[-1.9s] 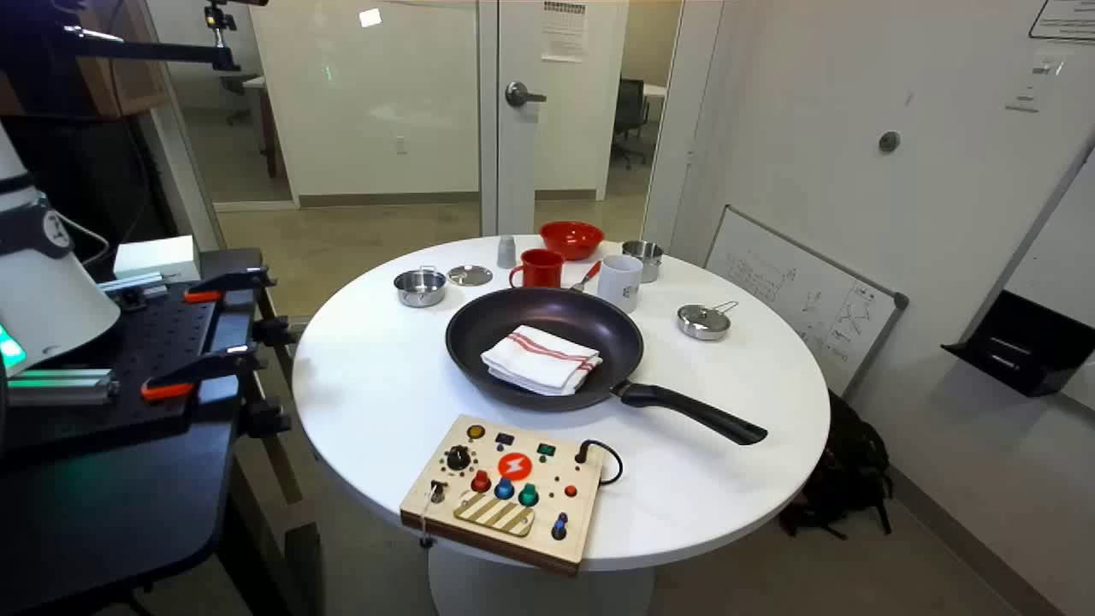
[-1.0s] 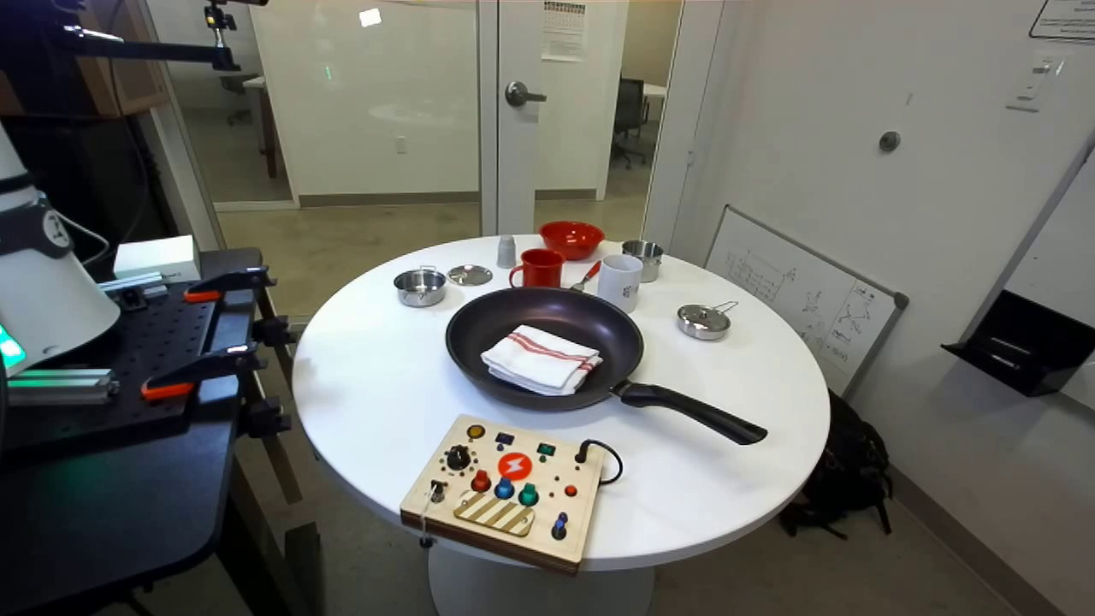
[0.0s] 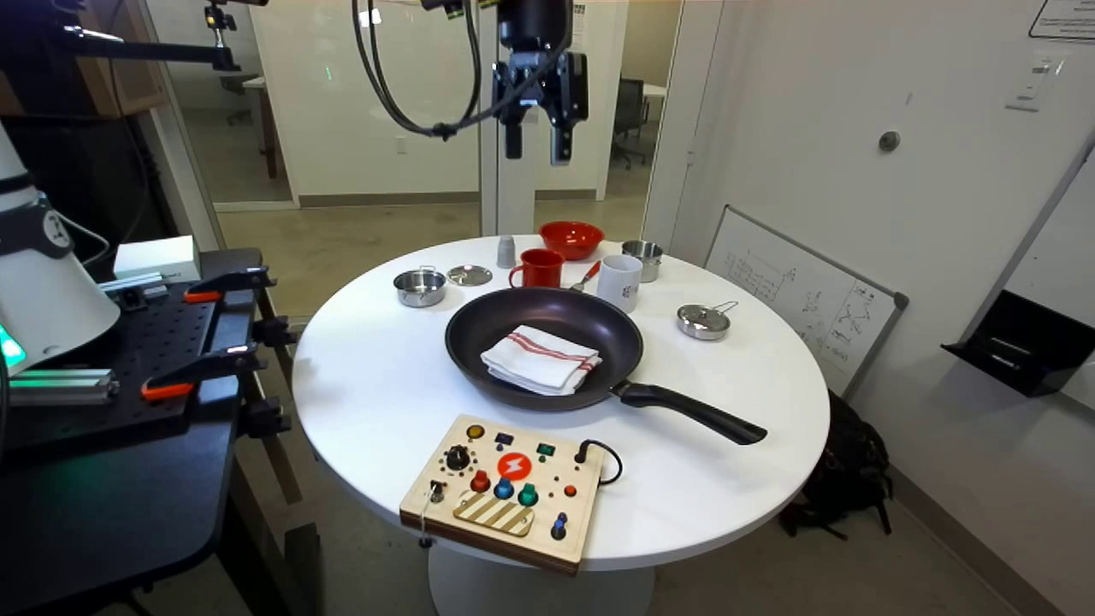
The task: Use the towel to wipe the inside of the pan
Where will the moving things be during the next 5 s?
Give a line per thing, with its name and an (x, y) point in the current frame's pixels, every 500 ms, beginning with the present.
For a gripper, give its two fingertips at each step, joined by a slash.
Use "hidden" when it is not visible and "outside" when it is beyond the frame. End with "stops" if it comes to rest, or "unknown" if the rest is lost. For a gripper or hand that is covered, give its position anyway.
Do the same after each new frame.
gripper: (561, 165)/(517, 160) (574, 170)/(529, 165) (575, 214)/(532, 209) (576, 257)/(536, 246) (582, 292)/(544, 272) (584, 311)/(550, 288) (579, 318)/(547, 294) (579, 319)/(547, 295) (569, 364)/(540, 335) (548, 384)/(521, 354) (527, 387)/(512, 369)

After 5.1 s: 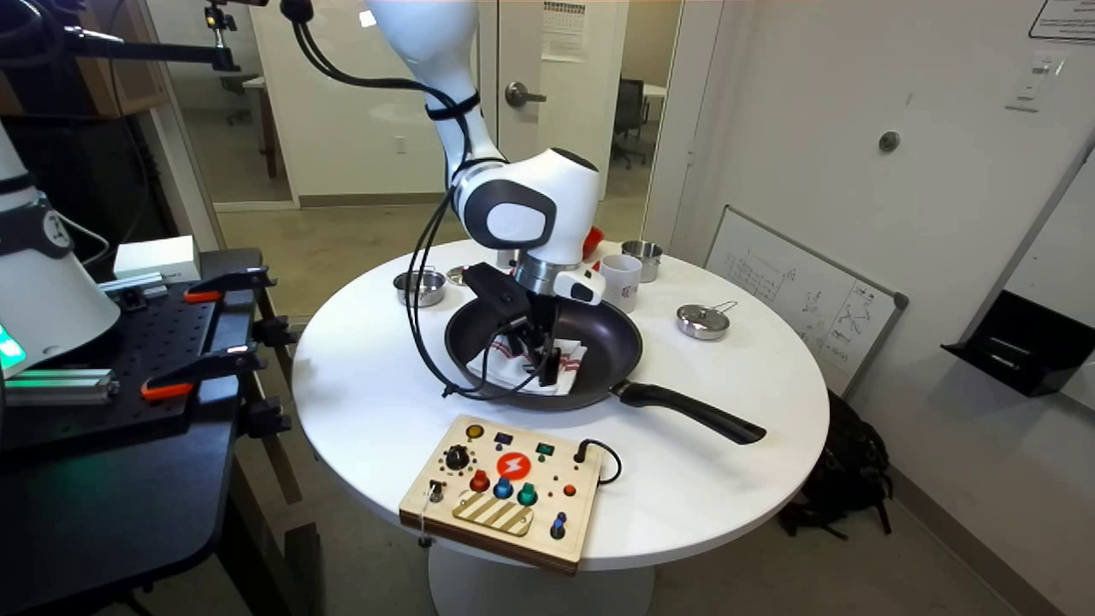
white towel with red stripes: (529, 363) (528, 363) (517, 363) (509, 360) (508, 359) (515, 359) (518, 351) (516, 342) (523, 339) (534, 343) (545, 346)
gripper: (526, 387)/(513, 371) (520, 381)/(520, 381) (509, 380)/(508, 378) (499, 361)/(497, 359) (500, 365)/(499, 363) (509, 360)/(507, 358) (517, 346)/(515, 345) (513, 339)/(511, 338) (529, 336)/(528, 336) (563, 343)/(562, 342) (556, 367)/(555, 367)

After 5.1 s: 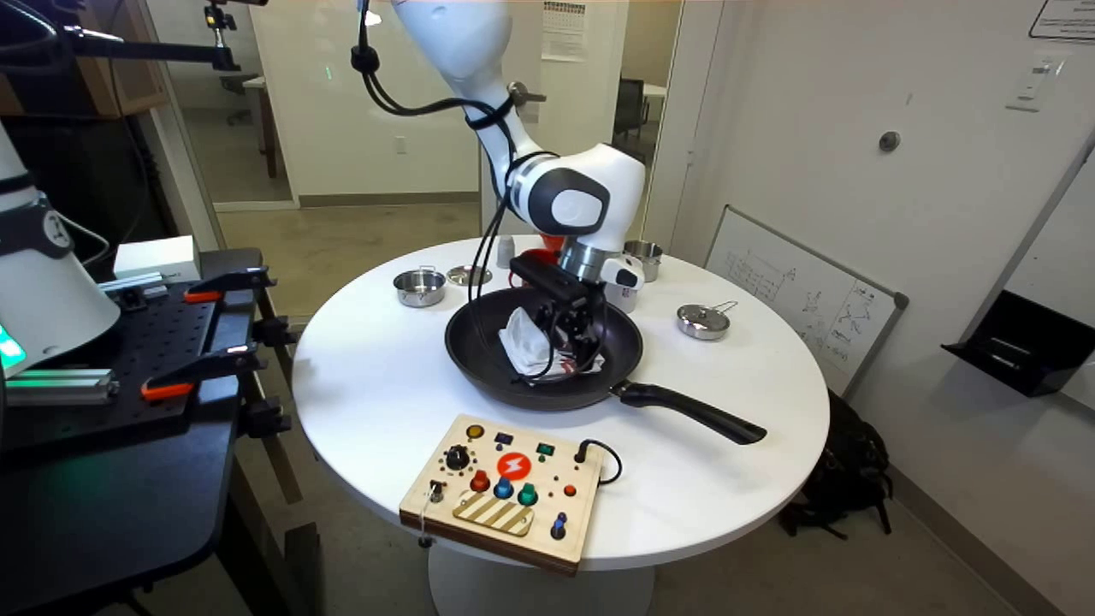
gripper: (556, 371)/(553, 369) (556, 377)/(536, 359) (548, 368)/(517, 341) (530, 364)/(511, 347) (521, 358)/(519, 357) (550, 337)/(549, 336) (558, 342)/(557, 342) (556, 360)/(556, 360) (552, 354)/(552, 353) (545, 350)/(544, 349) (541, 350)/(529, 337)

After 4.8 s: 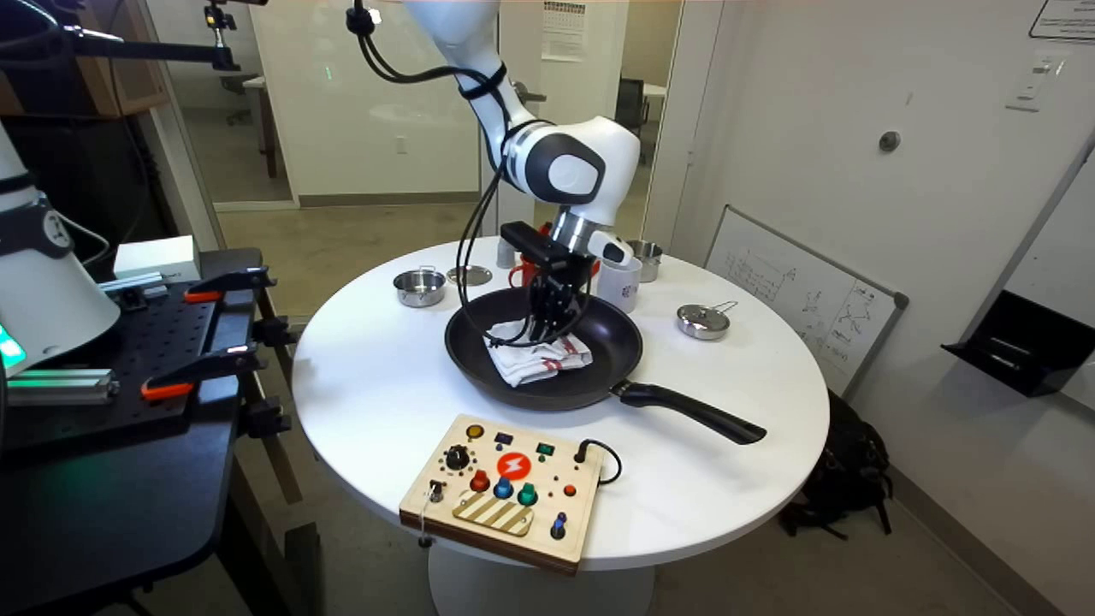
white towel with red stripes: (537, 352) (536, 351) (534, 351) (533, 352) (533, 353) (532, 354) (549, 357) (568, 361) (587, 364) (569, 372) (545, 376)
black frying pan: (561, 354) (561, 354) (561, 354) (561, 354) (561, 354) (561, 354) (562, 355) (562, 355) (563, 356) (551, 361) (542, 364)
gripper: (542, 350)/(535, 342) (540, 352)/(520, 331) (535, 359)/(511, 333) (532, 361)/(509, 336) (527, 360)/(514, 346) (522, 356)/(520, 353) (541, 351)/(538, 349) (569, 353)/(567, 350) (580, 374)/(578, 371) (567, 392)/(565, 389) (534, 390)/(532, 388)

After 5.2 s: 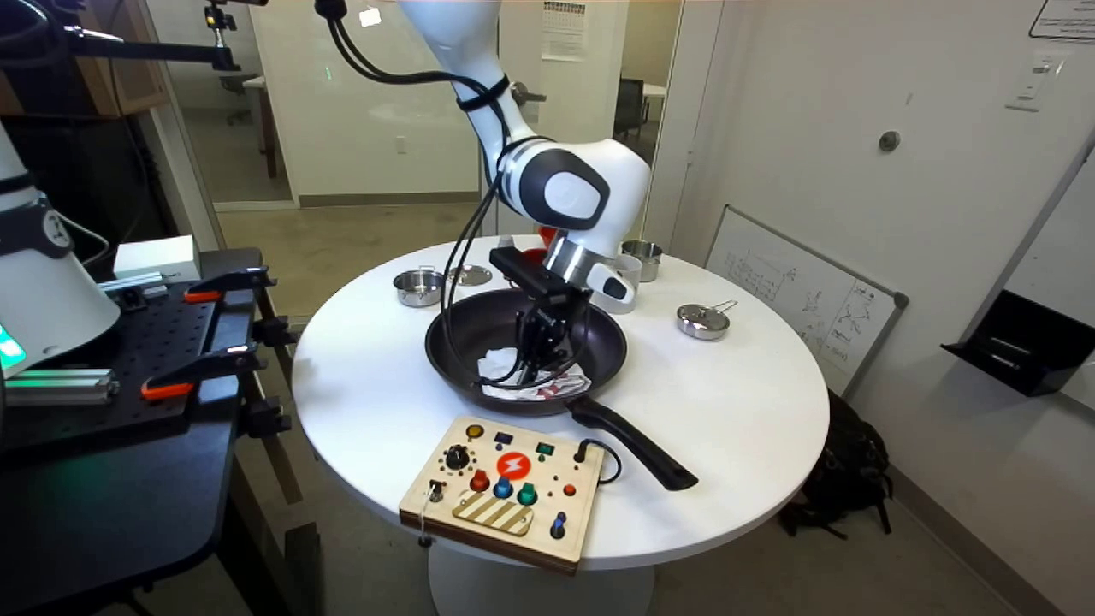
white towel with red stripes: (532, 375) (513, 371) (503, 366) (493, 347) (510, 332) (543, 329) (564, 340) (582, 351) (583, 360) (583, 369) (571, 373)
gripper: (523, 388)/(520, 385) (504, 381)/(501, 379) (499, 374)/(496, 372) (493, 353)/(489, 352) (508, 338)/(504, 337) (540, 334)/(537, 333) (561, 339)/(558, 338) (577, 355)/(574, 354) (582, 367)/(579, 366) (576, 380)/(574, 378) (560, 390)/(558, 387)

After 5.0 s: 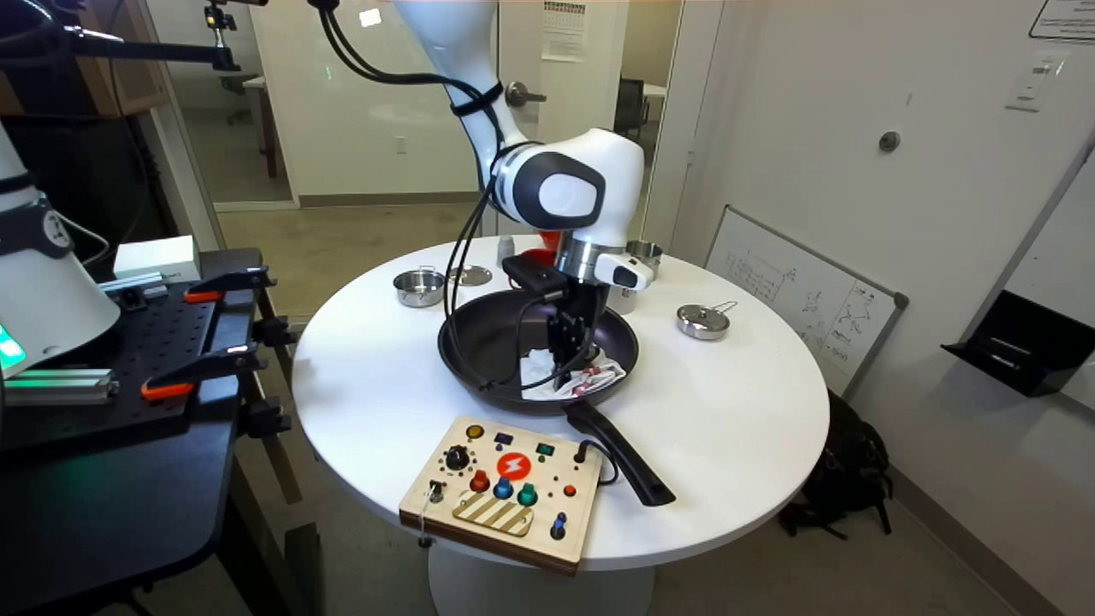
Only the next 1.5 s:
white towel with red stripes: (571, 373) (567, 373) (554, 373) (543, 372)
gripper: (560, 390)/(558, 387) (556, 390)/(554, 388) (545, 395)/(537, 385) (528, 406)/(519, 394)

